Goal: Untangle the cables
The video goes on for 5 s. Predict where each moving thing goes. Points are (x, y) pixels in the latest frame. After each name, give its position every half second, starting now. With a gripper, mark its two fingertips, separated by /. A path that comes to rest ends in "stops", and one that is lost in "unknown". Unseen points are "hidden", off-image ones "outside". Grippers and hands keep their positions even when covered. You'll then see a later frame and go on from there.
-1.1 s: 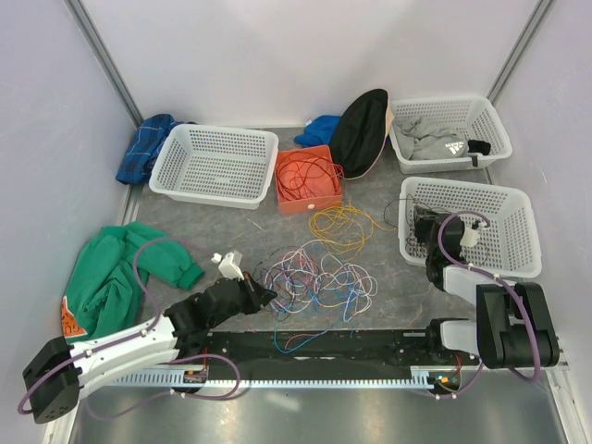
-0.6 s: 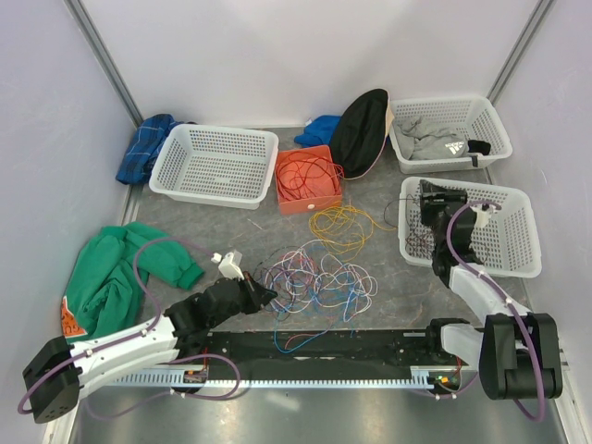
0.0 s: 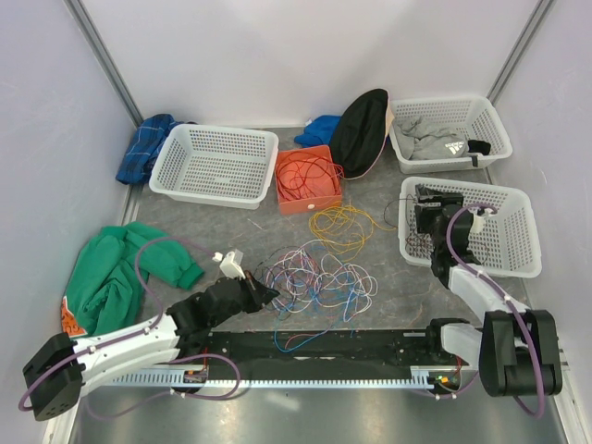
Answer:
brown cable: (421, 229) (421, 229) (422, 229) (427, 228) (433, 230) (432, 230) (434, 230) (439, 228) stops
yellow cable: (343, 228) (343, 228) (343, 228) (343, 228) (343, 228) (343, 228) (342, 228) (337, 228) (335, 228) (330, 226) (305, 216)
blue cable: (314, 302) (314, 302) (314, 302) (314, 302) (314, 302) (314, 302) (311, 300) (306, 295) (301, 289) stops
pinkish red cable: (295, 277) (295, 277) (295, 277) (295, 277) (295, 277) (295, 277) (292, 276) (284, 270) (278, 261) stops
robot's left gripper: (277, 292)/(277, 292) (276, 291)/(276, 291) (274, 292)/(274, 292) (275, 292)/(275, 292) (276, 292)/(276, 292) (277, 289)/(277, 289) (273, 290)/(273, 290) (260, 275)/(260, 275) (249, 260)/(270, 250) (246, 246)/(267, 236) (239, 237)/(258, 231)
robot's right gripper: (419, 187)/(418, 206) (413, 194)/(412, 206) (414, 193)/(414, 193) (451, 177)/(451, 177) (480, 188)/(480, 188) (440, 163)/(451, 185) (367, 201)/(390, 206) (348, 236)/(372, 237) (345, 231)/(370, 231) (350, 233)/(350, 233) (319, 195)/(319, 195)

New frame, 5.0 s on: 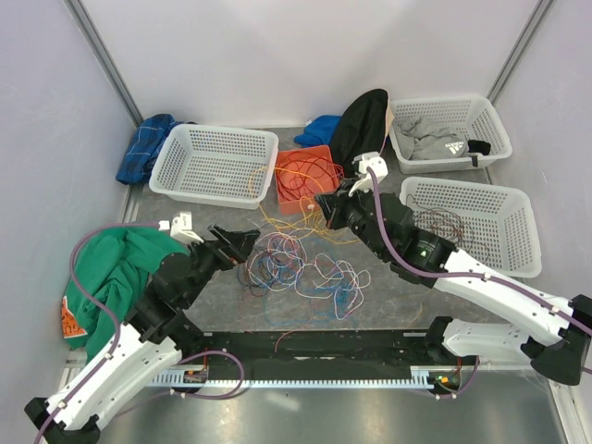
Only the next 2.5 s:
yellow cable: (303, 216) (299, 229) (291, 235) (316, 223) (328, 221) (335, 222)
robot's left gripper: (239, 237)/(257, 230) (244, 225)/(257, 228) (256, 222)/(272, 225) (253, 194)/(253, 194) (219, 118)/(219, 118) (196, 135)/(218, 117)
robot's right gripper: (318, 195)/(318, 195) (314, 206)/(314, 206) (303, 219)/(303, 219) (304, 220)/(324, 212) (327, 226)/(347, 218) (337, 233)/(359, 226)

